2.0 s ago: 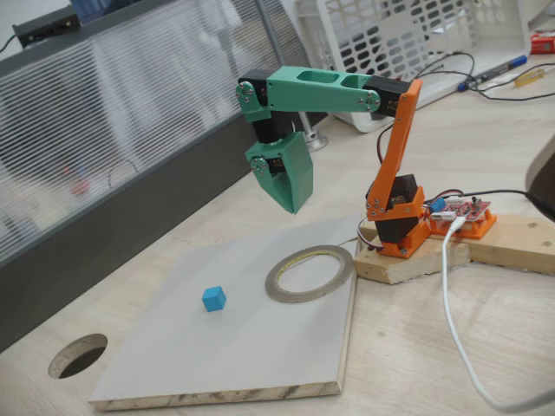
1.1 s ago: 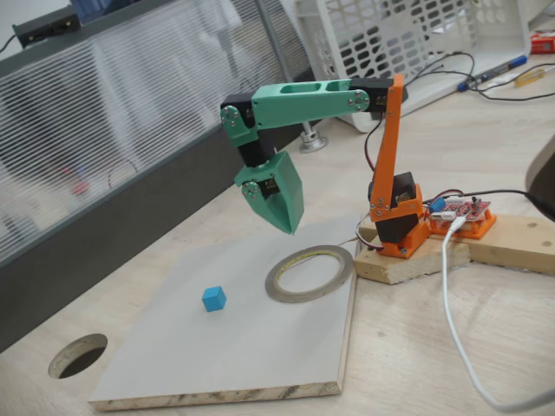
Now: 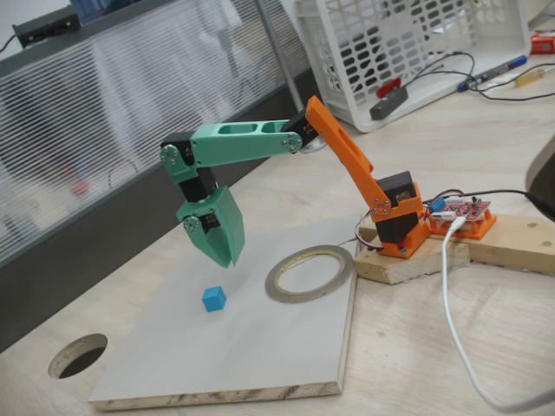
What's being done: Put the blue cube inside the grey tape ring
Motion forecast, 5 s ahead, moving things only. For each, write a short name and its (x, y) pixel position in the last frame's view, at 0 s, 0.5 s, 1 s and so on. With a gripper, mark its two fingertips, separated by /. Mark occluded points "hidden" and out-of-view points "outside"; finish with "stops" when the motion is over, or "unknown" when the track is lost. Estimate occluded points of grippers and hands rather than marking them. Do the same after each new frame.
blue cube: (214, 299) (214, 299) (214, 299) (214, 299) (214, 299) (211, 300) (210, 300) (209, 300) (210, 300) (219, 293) (245, 265)
gripper: (246, 274)/(250, 268) (244, 271)/(267, 235) (246, 279)/(268, 241) (250, 293)/(267, 253) (245, 307)/(263, 267) (229, 323)/(237, 307) (228, 323)/(235, 310) (228, 323)/(235, 310) (228, 323)/(235, 309) (226, 321)/(231, 313) (234, 281)/(239, 274)

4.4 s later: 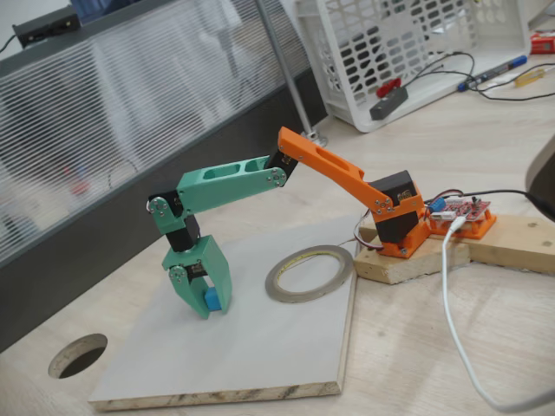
blue cube: (214, 298) (240, 271) (266, 243) (289, 238) (310, 247) (315, 249) (315, 249) (312, 252) (309, 257) (310, 257) (313, 257)
gripper: (226, 321)/(232, 312) (228, 292)/(232, 284) (269, 259)/(275, 252) (298, 263)/(303, 256) (315, 274)/(320, 267) (316, 274)/(321, 267) (316, 274)/(321, 267) (316, 274)/(322, 265) (317, 273)/(331, 253) (317, 273)/(331, 253) (314, 251)/(328, 232)

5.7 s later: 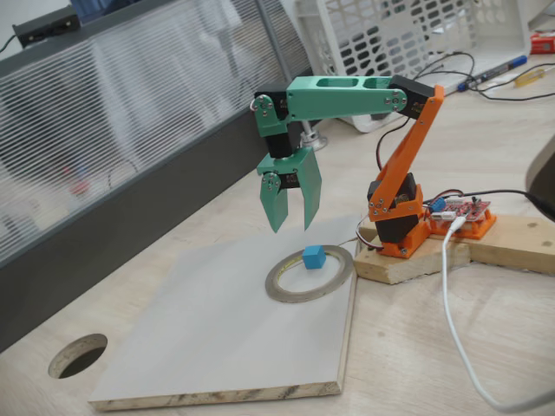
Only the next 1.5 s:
gripper: (306, 240)/(322, 221) (305, 239)/(307, 236) (311, 224)/(312, 223) (313, 223)/(314, 222)

